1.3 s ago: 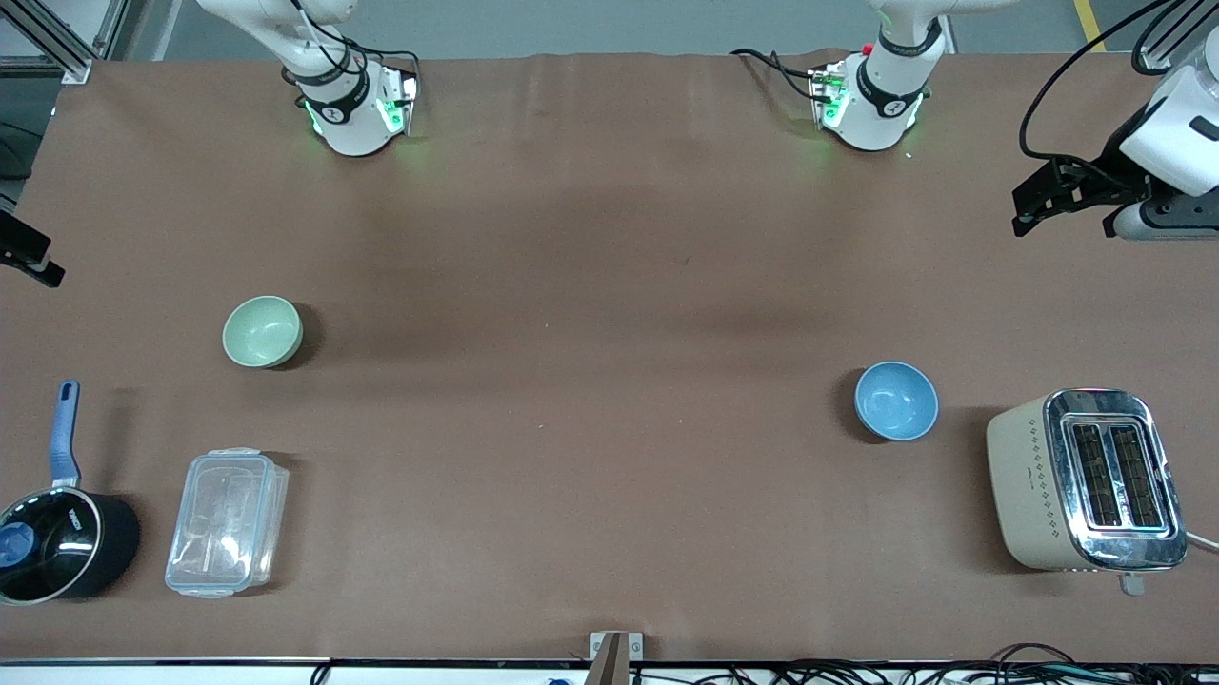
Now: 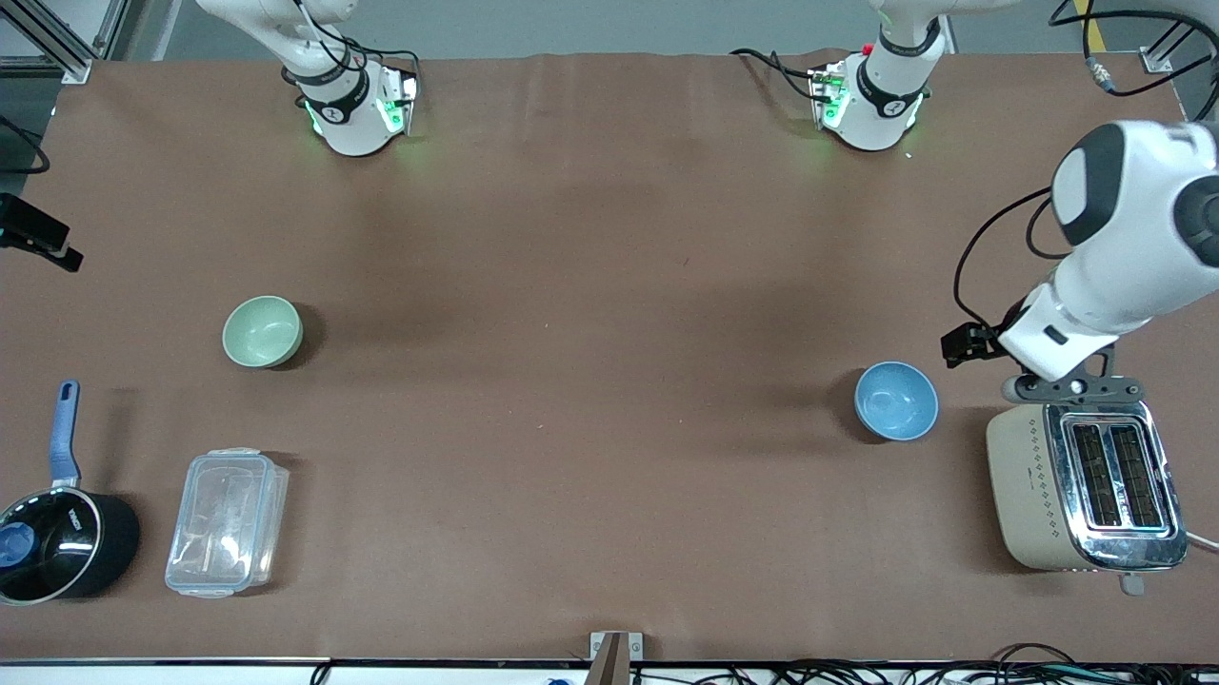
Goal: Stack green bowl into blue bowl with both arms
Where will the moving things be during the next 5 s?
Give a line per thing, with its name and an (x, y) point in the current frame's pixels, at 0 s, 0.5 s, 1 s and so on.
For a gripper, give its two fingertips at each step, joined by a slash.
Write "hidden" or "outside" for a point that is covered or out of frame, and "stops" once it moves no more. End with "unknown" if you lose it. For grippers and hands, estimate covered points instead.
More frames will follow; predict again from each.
green bowl: (263, 331) (263, 331) (263, 331) (263, 331) (263, 331) (263, 331) (254, 328) (239, 322) (201, 318) (166, 333) (304, 339)
blue bowl: (895, 401) (895, 401) (895, 401) (895, 401) (892, 401) (890, 407) (836, 402) (747, 388) (658, 368) (596, 358) (589, 353)
robot's left gripper: (952, 363)/(1019, 365) (926, 389)/(985, 390) (915, 400)/(968, 401) (904, 405)/(949, 406) (907, 406)/(938, 407) (923, 411)/(925, 411) (908, 420)/(911, 420) (803, 402)/(806, 402) (690, 362)/(692, 362) (631, 351)/(633, 351) (614, 344)/(617, 343)
robot's right gripper: outside/(77, 266) (58, 315)/(128, 316) (151, 340)/(206, 343) (198, 333)/(246, 337) (199, 323)/(243, 327) (210, 320)/(246, 326) (228, 323)/(238, 325) (237, 320)/(239, 320) (166, 314)/(169, 314) (122, 338)/(125, 338) (241, 345)/(244, 344)

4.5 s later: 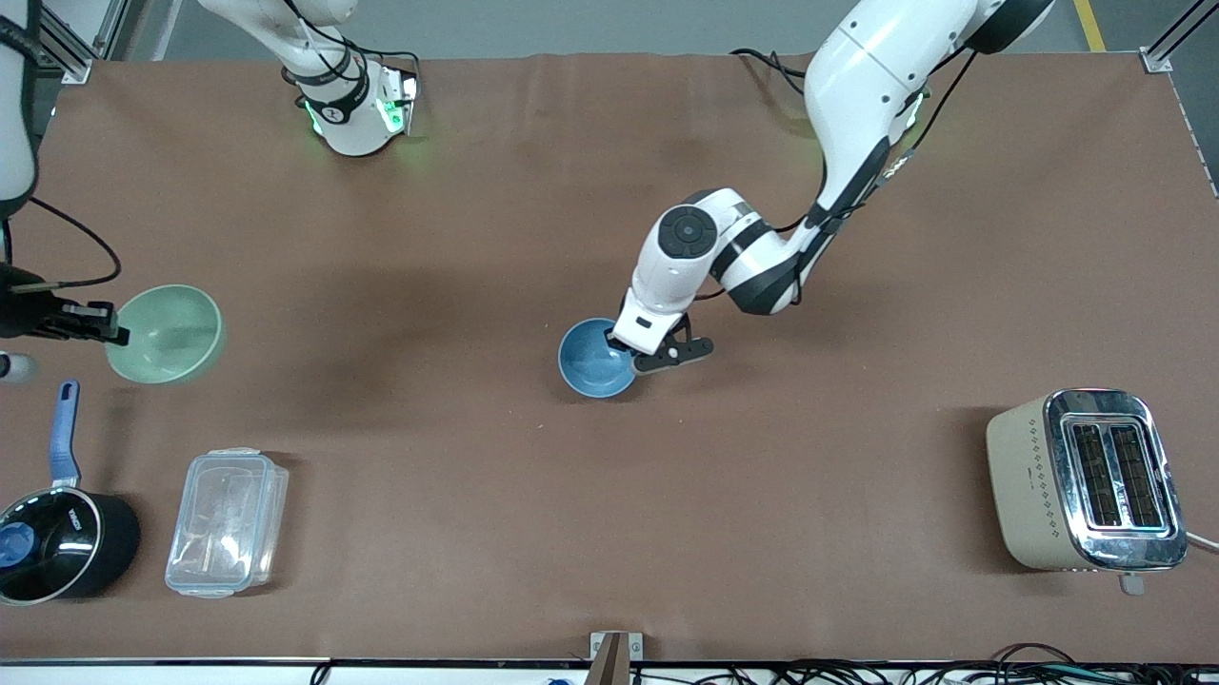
green bowl: (166, 333) (303, 339) (435, 342) (533, 342) (570, 342) (582, 341) stops
robot's left gripper: (631, 351)/(633, 351) (614, 344)/(617, 343) (625, 372)/(662, 359) (777, 418)/(837, 391) (922, 370)/(999, 357) (1018, 308)/(1102, 305) (1050, 258)/(1133, 258) (1014, 247)/(1094, 251) stops
robot's right gripper: (122, 338)/(125, 338) (240, 345)/(244, 344) (400, 344)/(403, 344) (493, 346)/(495, 346) (535, 350)/(537, 349) (542, 344)/(544, 344) (544, 348)/(546, 347) (540, 348)/(553, 347) (486, 360)/(538, 356) (313, 370)/(374, 372) (126, 337)/(196, 346)

